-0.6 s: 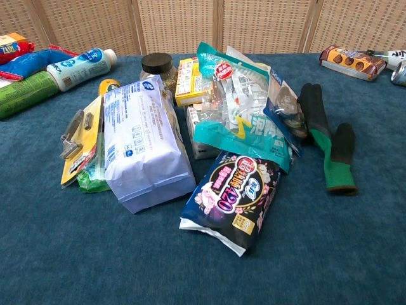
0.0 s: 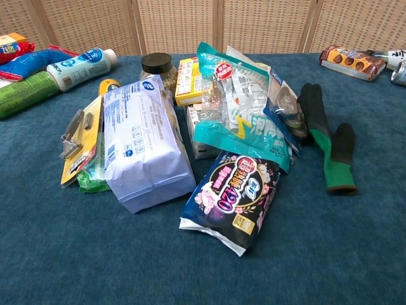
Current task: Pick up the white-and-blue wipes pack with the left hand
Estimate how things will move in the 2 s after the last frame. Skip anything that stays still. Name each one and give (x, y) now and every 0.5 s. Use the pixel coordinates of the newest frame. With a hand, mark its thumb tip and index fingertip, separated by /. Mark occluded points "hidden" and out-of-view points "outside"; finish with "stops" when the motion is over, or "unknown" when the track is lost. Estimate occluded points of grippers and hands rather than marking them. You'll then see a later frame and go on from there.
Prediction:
white-and-blue wipes pack: (147, 145) (147, 145) (147, 145) (148, 130) (149, 107)
left robot hand: outside (67, 131)/(148, 72) (94, 149)/(173, 111) (103, 137)/(178, 105) (100, 105)/(178, 67)

